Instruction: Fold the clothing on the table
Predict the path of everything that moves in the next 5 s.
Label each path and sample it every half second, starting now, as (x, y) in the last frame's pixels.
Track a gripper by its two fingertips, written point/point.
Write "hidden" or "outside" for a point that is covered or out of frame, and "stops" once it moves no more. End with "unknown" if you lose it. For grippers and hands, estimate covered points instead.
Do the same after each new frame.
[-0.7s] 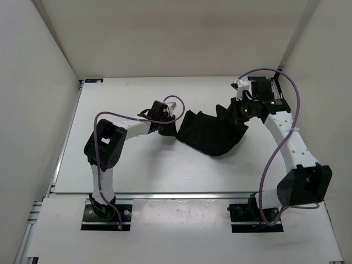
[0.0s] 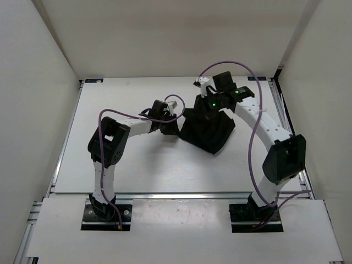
robot's left gripper: (178, 134)/(180, 134) (178, 135)/(181, 135) (175, 116)/(178, 116) (195, 120)/(201, 121) (196, 124)/(196, 124) (194, 108)/(194, 108) (200, 140)/(200, 140) (182, 131)/(182, 131) (199, 106)/(199, 106) (195, 129)/(195, 129) (193, 115)/(193, 115)
robot's right gripper: (198, 117)/(198, 117) (187, 131)/(197, 125) (216, 112)/(218, 112) (216, 127)/(216, 127) (215, 134)/(215, 134) (214, 136)/(214, 136) (216, 135)/(216, 135) (215, 137)/(215, 137) (212, 122)/(212, 122) (206, 132)/(206, 132) (209, 121)/(209, 121)

